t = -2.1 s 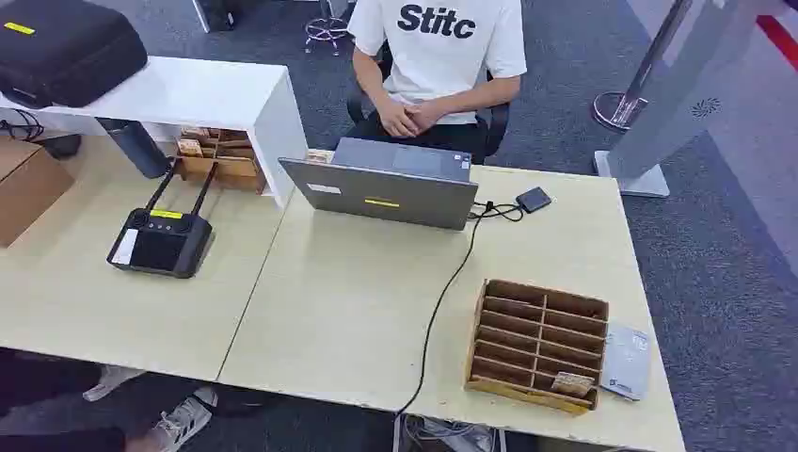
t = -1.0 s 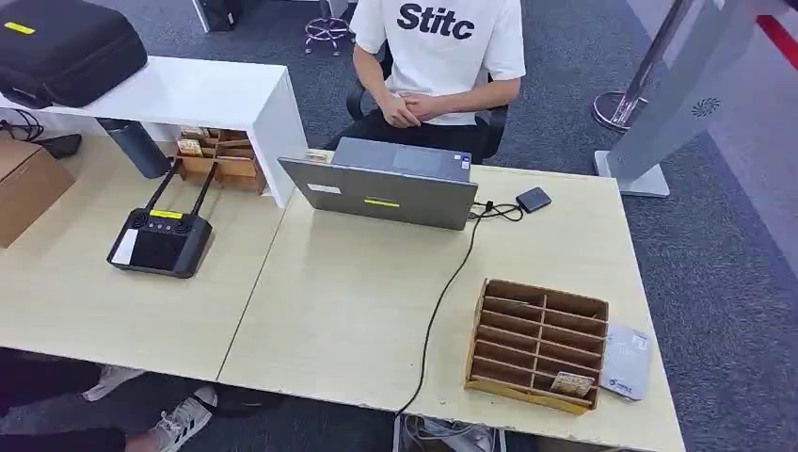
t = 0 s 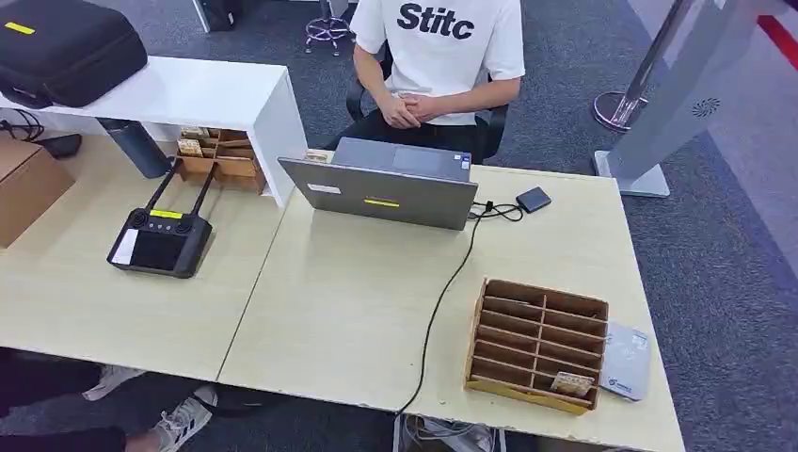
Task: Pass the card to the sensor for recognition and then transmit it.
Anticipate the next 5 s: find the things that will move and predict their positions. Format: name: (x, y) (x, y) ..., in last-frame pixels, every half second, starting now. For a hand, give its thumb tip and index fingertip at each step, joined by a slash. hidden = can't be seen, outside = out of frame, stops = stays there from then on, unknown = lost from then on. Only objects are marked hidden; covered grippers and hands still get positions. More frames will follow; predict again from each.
yellow printed card: (318, 157) (318, 157) (318, 157) (318, 157) (318, 157) (379, 139) (440, 121) (499, 108) (553, 120) (563, 137) (570, 139)
robot hand: outside outside outside outside (779, 366)/(796, 325) (707, 315)/(737, 254) (634, 264)/(677, 183) (573, 214)/(626, 117) (559, 165)/(611, 69) (558, 145)/(593, 71) (570, 139)/(575, 115)
human hand on the left: (409, 101)/(418, 124) (408, 102)/(418, 125) (407, 102)/(416, 125) (358, 102)/(349, 119) (325, 150)/(315, 155) (376, 129)/(375, 130) (427, 109)/(434, 105) (478, 95)/(491, 87) (527, 106)/(542, 99) (534, 126)/(549, 124) (542, 133)/(551, 128)
human hand on the right: (401, 96)/(399, 110) (400, 97)/(399, 110) (399, 97)/(398, 110) (408, 101)/(401, 120) (420, 109)/(413, 124) (434, 117)/(431, 132) (448, 125)/(448, 141) (459, 132)/(463, 148) stops

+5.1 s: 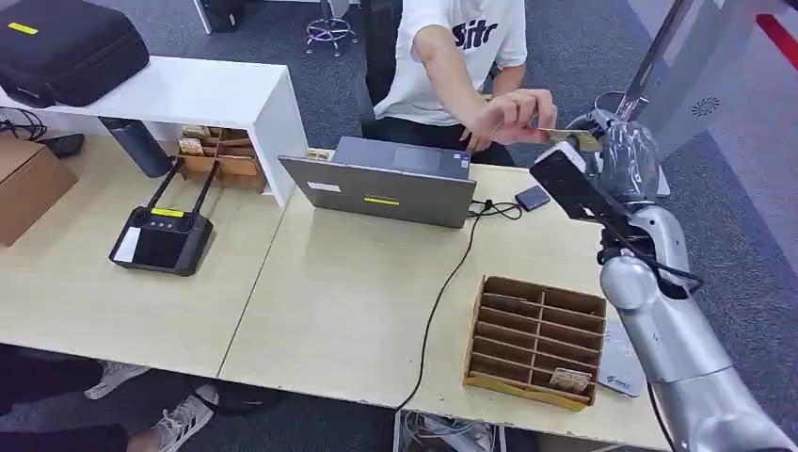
yellow printed card: (572, 139) (589, 141) (645, 171) (675, 227) (675, 280) (652, 319) (629, 341) (617, 355) (621, 354) (636, 345) (661, 339)
beige printed card: (571, 383) (571, 383) (571, 383) (571, 383) (571, 383) (571, 383) (563, 377) (555, 371) stops
wooden card organizer: (536, 345) (536, 345) (536, 345) (536, 345) (536, 345) (536, 345) (529, 339) (523, 332) stops
robot hand: (572, 139)/(571, 125) (586, 137)/(589, 122) (645, 166)/(648, 152) (676, 223)/(677, 210) (677, 277)/(678, 265) (655, 317)/(657, 306) (633, 337)/(634, 325) (619, 348)/(621, 337) (622, 348)/(625, 337) (637, 340)/(640, 330) (659, 333)/(662, 321)
human hand on the left: (544, 134)/(551, 127) (483, 90)/(495, 85) (439, 87)/(450, 81) (435, 93)/(433, 105) (435, 97)/(432, 110) (434, 97)/(431, 110) (433, 98)/(431, 111) (433, 100)/(430, 112) (430, 110)/(429, 120) (426, 122)/(427, 132) (429, 123)/(431, 135)
human hand on the right: (463, 137)/(469, 151) (458, 135)/(463, 150) (444, 114)/(441, 127) (437, 99)/(432, 111) (437, 102)/(433, 114) (436, 102)/(433, 114) (436, 103)/(432, 114) (435, 106)/(434, 118) (502, 184)/(527, 200) (593, 292)/(643, 311) (589, 303)/(621, 322)

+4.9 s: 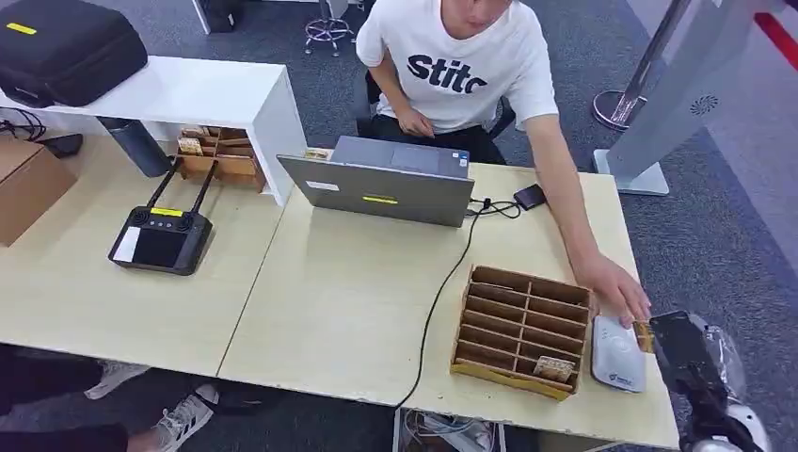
yellow printed card: (661, 337) (661, 346) (668, 350) (681, 334) (677, 234) (565, 141) (535, 126) (450, 124) (334, 138) (320, 152) (320, 152)
robot hand: (658, 332)/(661, 320) (661, 337)/(665, 326) (668, 342)/(671, 331) (679, 328)/(684, 316) (676, 234)/(682, 218) (566, 139)/(566, 120) (536, 124)/(537, 106) (518, 137)/(533, 95) (512, 174)/(548, 93) (569, 251)/(621, 162) (565, 296)/(606, 210)
human hand on the left: (429, 124)/(431, 135) (429, 122)/(431, 134) (430, 123)/(433, 134) (430, 124)/(433, 135) (429, 117)/(433, 124) (456, 97)/(457, 93) (507, 122)/(502, 115) (445, 125)/(443, 119) (338, 128)/(328, 131) (324, 147)/(311, 151) (325, 146)/(311, 151)
human hand on the right: (596, 310)/(627, 325) (559, 278)/(598, 310) (544, 274)/(587, 296) (538, 266)/(574, 280) (551, 220)/(553, 232) (514, 107)/(509, 120) (497, 112)/(496, 127) (505, 112)/(503, 125) (522, 108)/(517, 120) (497, 157)/(501, 174) (580, 325)/(591, 362)

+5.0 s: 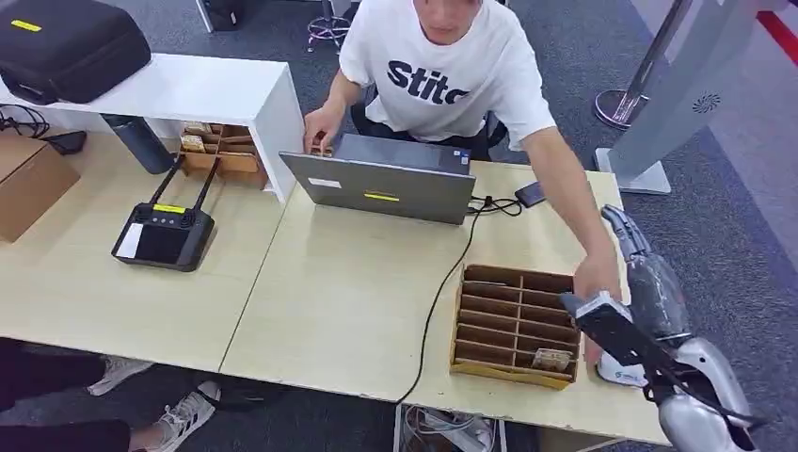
robot hand: (565, 296)/(606, 210) (561, 301)/(597, 215) (560, 301)/(598, 216) (579, 317)/(620, 233) (610, 344)/(656, 261) (641, 372)/(692, 289) (633, 387)/(683, 304) (614, 400)/(662, 316) (584, 411)/(624, 327) (568, 416)/(602, 331) (554, 409)/(580, 326)
human hand on the left: (325, 146)/(311, 151) (324, 144)/(311, 149) (326, 144)/(312, 149) (344, 137)/(333, 143) (373, 126)/(366, 134) (402, 116)/(400, 125) (412, 108)/(409, 119) (417, 100)/(413, 112) stops
human hand on the right: (580, 325)/(591, 362) (565, 355)/(577, 363) (559, 365)/(567, 377) (534, 310)/(538, 322) (495, 211)/(497, 222) (455, 112)/(456, 122) (447, 98)/(447, 109) (446, 106)/(447, 117) stops

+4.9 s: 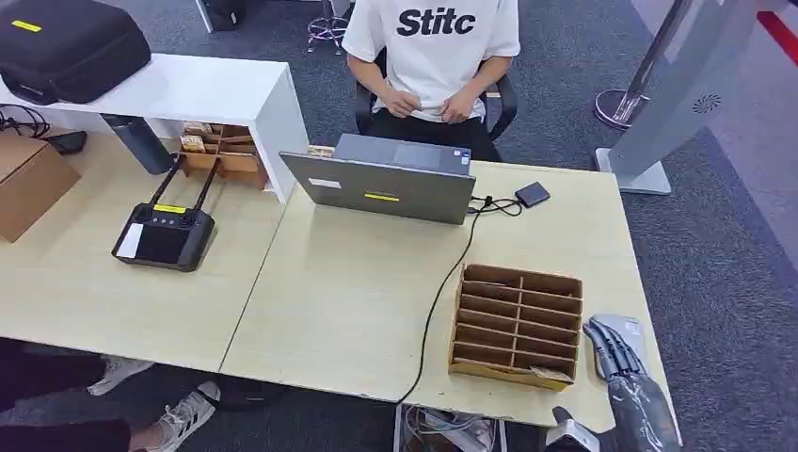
beige printed card: (550, 375) (550, 375) (550, 375) (550, 375) (550, 375) (551, 375) (553, 375) (555, 375) (561, 337) (567, 300) (563, 207)
robot hand: (557, 410)/(585, 326) (542, 408)/(562, 324) (537, 407)/(554, 325) (539, 408)/(555, 327) (540, 408)/(556, 329) (545, 402)/(554, 339) (552, 391)/(552, 354) (559, 380)/(549, 370) (569, 341)/(561, 330) (579, 303)/(573, 291) (577, 204)/(570, 192)
human hand on the left: (418, 100)/(414, 111) (418, 100)/(415, 112) (418, 100)/(415, 112) (418, 100)/(415, 112) (418, 100)/(415, 112) (418, 100)/(415, 112) (418, 100)/(415, 112) (418, 100)/(415, 112) (426, 94)/(429, 99) (434, 88)/(443, 86) (483, 115)/(495, 98)

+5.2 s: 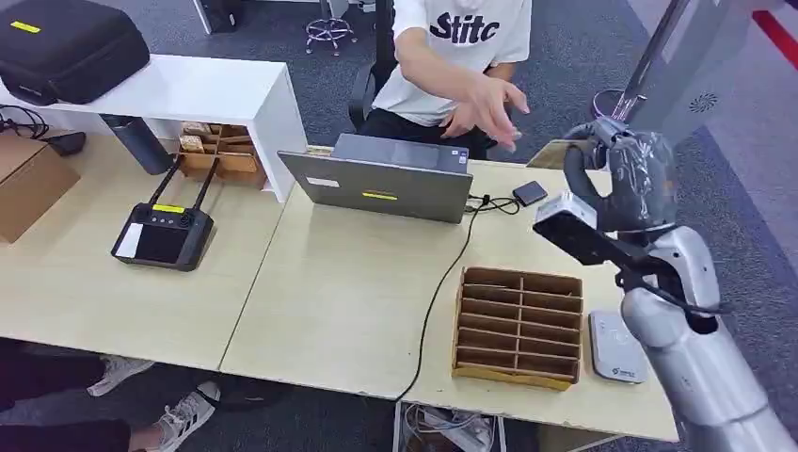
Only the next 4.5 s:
beige printed card: (559, 155) (519, 105) (506, 124) (325, 146) (319, 151) hidden hidden hidden hidden hidden
robot hand: (572, 149)/(565, 136) (525, 110)/(519, 95) (509, 135)/(512, 109) (487, 134)/(536, 59) (526, 221)/(581, 132) (531, 256)/(589, 174) (516, 316)/(565, 238) (491, 356)/(534, 275) (622, 346)/(694, 320) (672, 398)/(758, 405)
human hand on the left: (512, 134)/(526, 109) (497, 106)/(504, 101) (487, 124)/(494, 117) (332, 139)/(323, 147) (323, 145)/(311, 151) (332, 149)/(319, 155) (330, 151)/(315, 159) (332, 150)/(318, 157) (387, 122)/(381, 135) (426, 104)/(427, 123)
human hand on the right: (445, 121)/(444, 135) (441, 126)/(443, 140) (443, 125)/(444, 139) (445, 124)/(448, 137) (441, 125)/(443, 140) (420, 126)/(419, 140) (408, 126)/(407, 139) (416, 126)/(415, 140) stops

